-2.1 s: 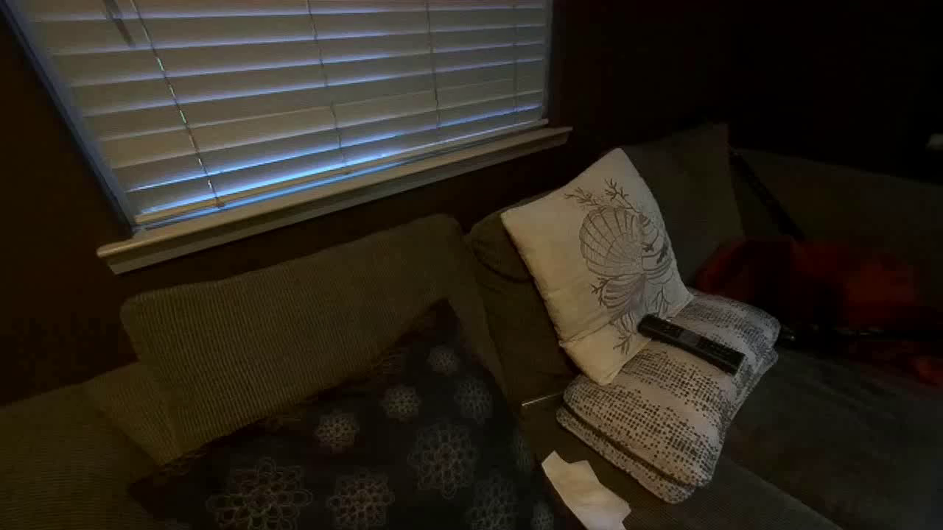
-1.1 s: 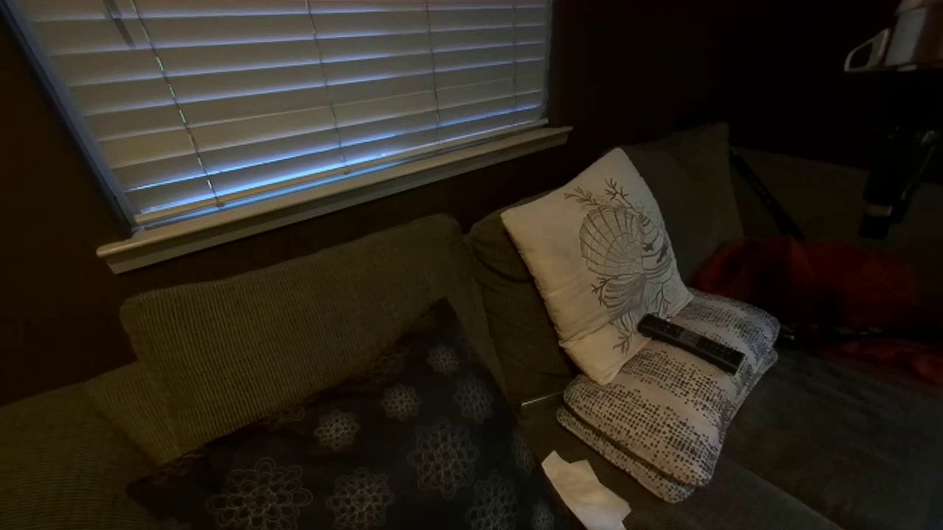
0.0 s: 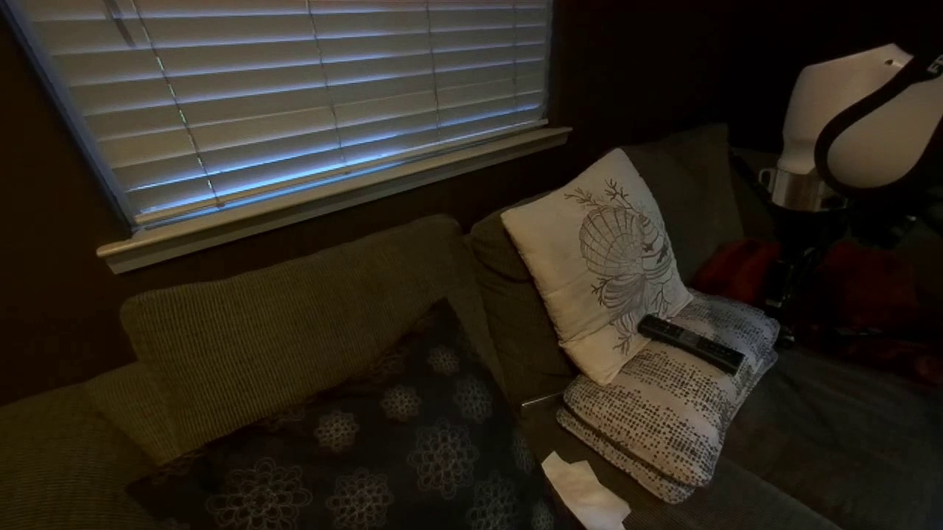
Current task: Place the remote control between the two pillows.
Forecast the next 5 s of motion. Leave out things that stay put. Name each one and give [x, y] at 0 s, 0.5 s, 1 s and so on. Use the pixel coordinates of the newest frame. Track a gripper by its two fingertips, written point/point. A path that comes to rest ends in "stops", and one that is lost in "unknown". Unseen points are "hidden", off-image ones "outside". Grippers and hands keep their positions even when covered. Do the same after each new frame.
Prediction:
black remote control: [691, 343] [691, 343] [691, 343] [691, 343] [691, 343] [691, 343] [690, 344] [689, 345] [689, 347] [698, 353] [710, 360]
gripper: [800, 289]/[775, 314] [791, 299]/[767, 323] [772, 312]/[750, 336] [761, 318]/[739, 343] [750, 315]/[728, 339] [733, 327]/[713, 353] [724, 336]/[705, 362] [713, 337]/[695, 362] [703, 347]/[693, 361] [704, 347]/[693, 361] [729, 361]/[711, 371]

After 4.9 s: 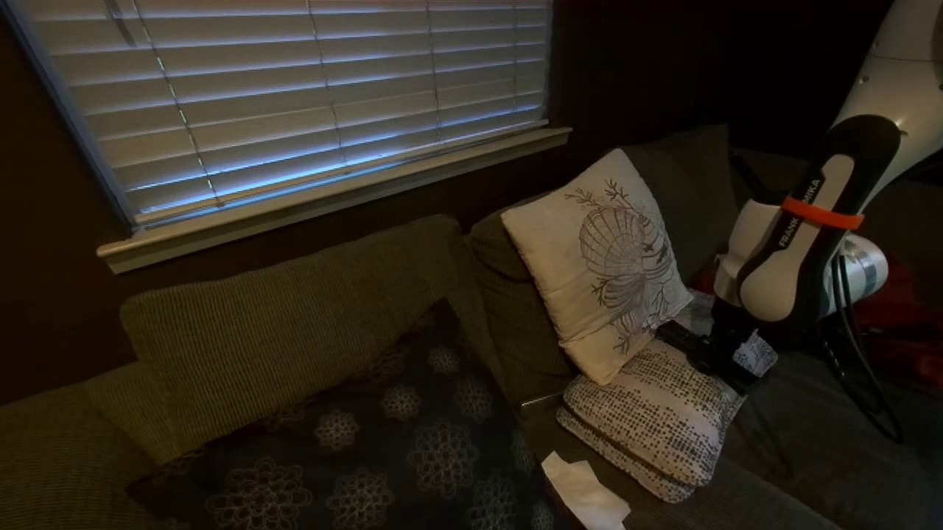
black remote control: [706, 358] [740, 374] [774, 390] [789, 417] [792, 439] [766, 434] [747, 426] [733, 418] [723, 410] [716, 404] [715, 406]
gripper: [723, 359]/[707, 370] [769, 370]/[744, 375] [795, 397]/[765, 396] [808, 417]/[777, 416] [818, 445]/[786, 444] [788, 431]/[760, 431] [766, 424]/[741, 426] [754, 413]/[732, 419] [744, 404]/[726, 413] [733, 395]/[716, 406] [728, 394]/[711, 405]

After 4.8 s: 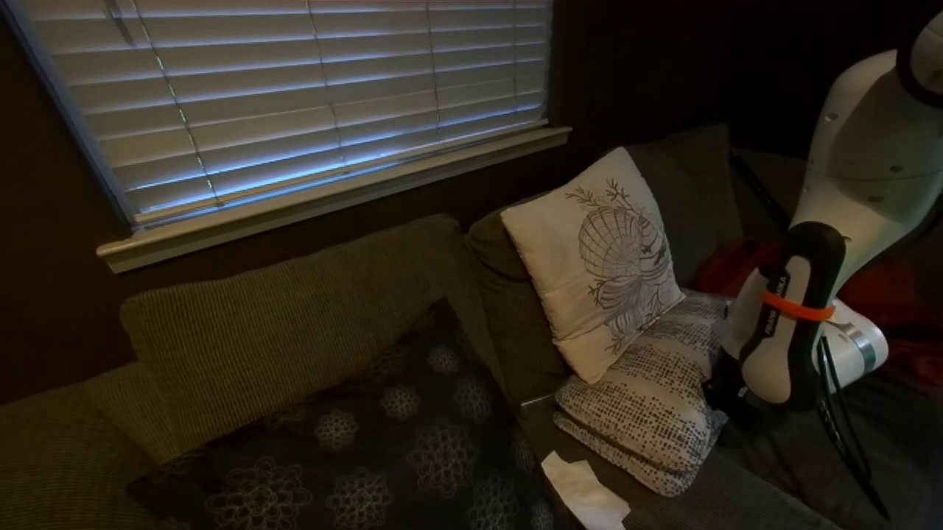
gripper: [729, 394]/[712, 405] [728, 395]/[711, 406] [727, 386]/[697, 400] [729, 387]/[696, 401] [741, 393]/[707, 407] [745, 399]/[712, 415] [755, 417]/[725, 437] [764, 416]/[733, 436] [764, 419]/[733, 438] [756, 418]/[725, 436] [744, 426]/[723, 438]

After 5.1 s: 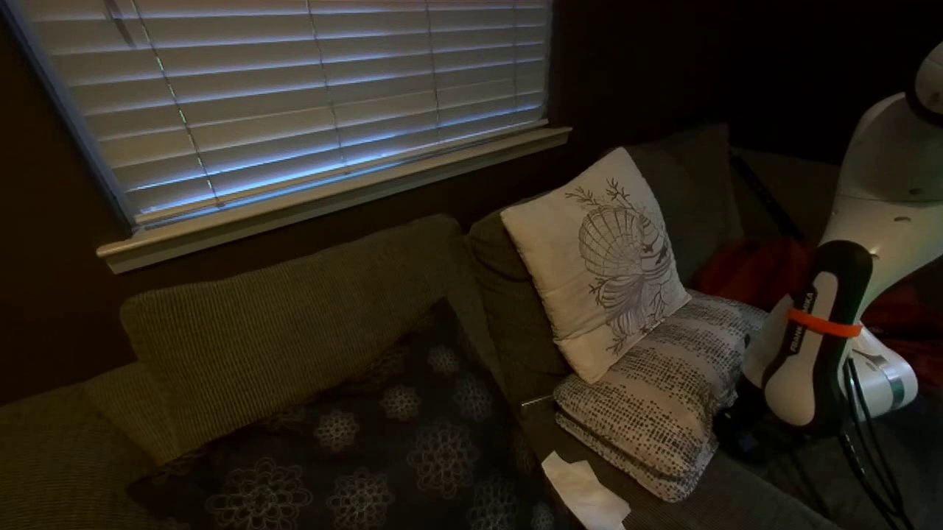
black remote control: [704, 405] [704, 405] [704, 405] [698, 397] [691, 392] stops
gripper: [743, 427]/[725, 437] [743, 426]/[725, 436] [741, 422]/[724, 433] [733, 410]/[717, 421] [727, 402]/[711, 414] [721, 396]/[705, 409] [720, 394]/[702, 408] [730, 388]/[702, 409] [738, 389]/[707, 409] [762, 388]/[730, 408] [800, 371]/[766, 393]

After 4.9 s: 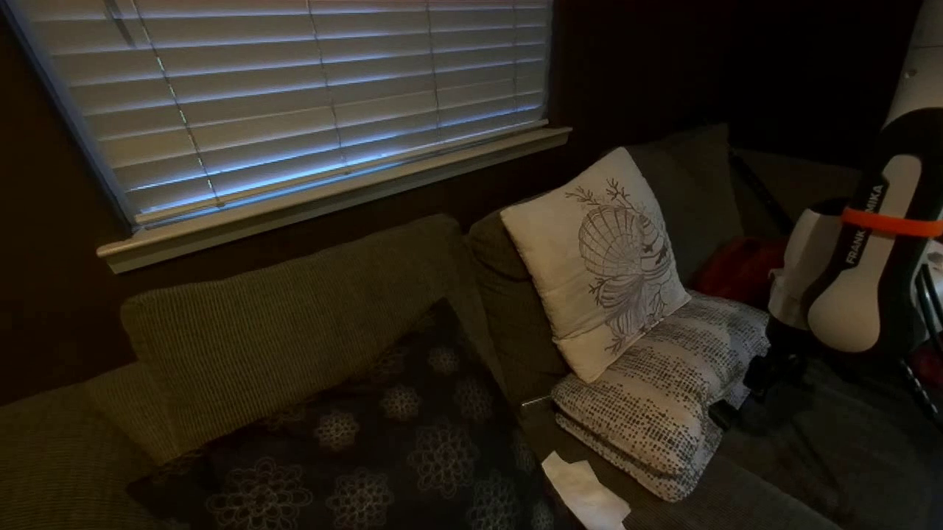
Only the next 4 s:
gripper: [791, 377]/[756, 398] [823, 358]/[788, 383] [844, 343]/[804, 364] [842, 318]/[800, 336] [834, 310]/[790, 320] [835, 310]/[790, 318] [843, 314]/[806, 332] [843, 315]/[811, 338] [842, 316]/[811, 340]

